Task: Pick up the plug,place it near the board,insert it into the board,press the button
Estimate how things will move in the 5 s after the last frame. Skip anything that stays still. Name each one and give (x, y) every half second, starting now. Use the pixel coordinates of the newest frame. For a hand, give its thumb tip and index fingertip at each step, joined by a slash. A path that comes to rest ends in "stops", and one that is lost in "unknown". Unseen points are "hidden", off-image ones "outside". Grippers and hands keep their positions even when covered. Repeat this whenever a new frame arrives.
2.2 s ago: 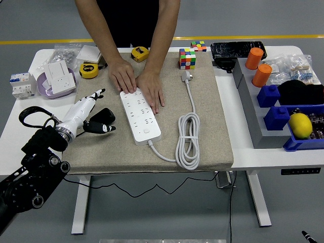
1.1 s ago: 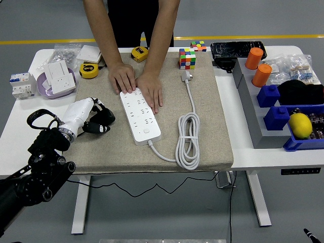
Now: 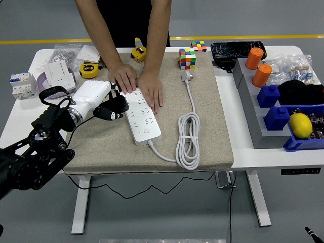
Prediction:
black power adapter plug: (116, 105) (126, 108) (123, 111) (123, 113) stops
left robot hand: (122, 116)/(119, 97) (131, 119)/(130, 100) (128, 121)/(127, 103) (128, 122)/(127, 105) (128, 123)/(128, 106) (129, 124)/(129, 107) (130, 125)/(131, 105) (129, 126)/(131, 102) (130, 125)/(126, 105) (130, 124)/(123, 107) (130, 123)/(123, 106)

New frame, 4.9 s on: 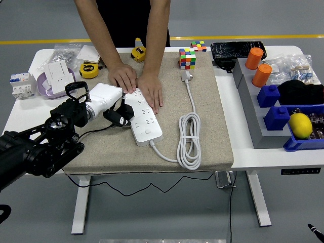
left robot hand: (130, 124)/(123, 106) (130, 123)/(123, 106) (130, 125)/(123, 107) (129, 126)/(123, 108) (129, 125)/(127, 104) (129, 124)/(130, 99) (124, 103)/(123, 88) (117, 88)/(119, 88) (113, 100)/(115, 103) (122, 109)/(116, 107) (131, 114)/(120, 108)

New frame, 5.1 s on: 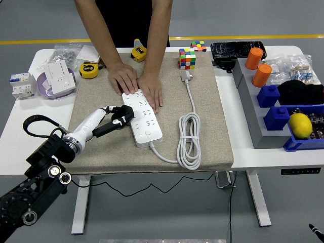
left robot hand: (133, 115)/(121, 108) (137, 118)/(122, 107) (140, 118)/(126, 104) (145, 120)/(132, 105) (150, 123)/(139, 108) (150, 121)/(139, 107) (153, 120)/(144, 106) (155, 117)/(146, 103) (150, 106)/(144, 93) (132, 108)/(131, 95) (134, 140)/(140, 128)

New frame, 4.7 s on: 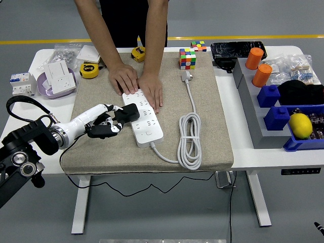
left robot hand: (122, 124)/(123, 109) (143, 151)/(151, 140) (141, 139)/(149, 127) (141, 141)/(149, 131) (142, 141)/(150, 133) (142, 140)/(150, 132) (141, 141)/(150, 132) (144, 144)/(152, 134) (142, 144)/(151, 134) (140, 124)/(148, 115) (129, 103)/(125, 83)

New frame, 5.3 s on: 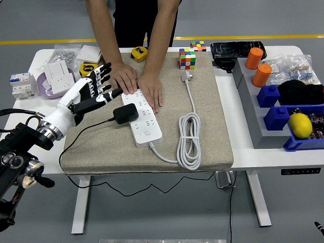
left robot hand: (122, 90)/(110, 64) (132, 124)/(130, 104) (138, 144)/(144, 129) (140, 146)/(146, 130) (142, 146)/(148, 131) (141, 147)/(148, 133) (142, 147)/(149, 134) (145, 139)/(153, 125) (149, 87)/(150, 72) (146, 93)/(141, 72) (137, 120)/(135, 96)

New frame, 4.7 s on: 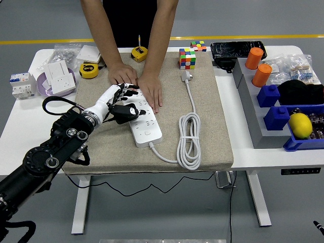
left robot hand: (145, 112)/(139, 88) (134, 122)/(134, 100) (135, 121)/(133, 105) (137, 120)/(130, 106) (136, 121)/(126, 108) (131, 120)/(120, 106) (131, 119)/(119, 105) (134, 118)/(124, 104) (134, 120)/(126, 105) stops
human hand on the right: (138, 87)/(153, 107) (138, 87)/(153, 107) (138, 87)/(153, 107) (138, 87)/(153, 107) (138, 87)/(153, 107) (137, 87)/(151, 107) (138, 87)/(146, 107) stops

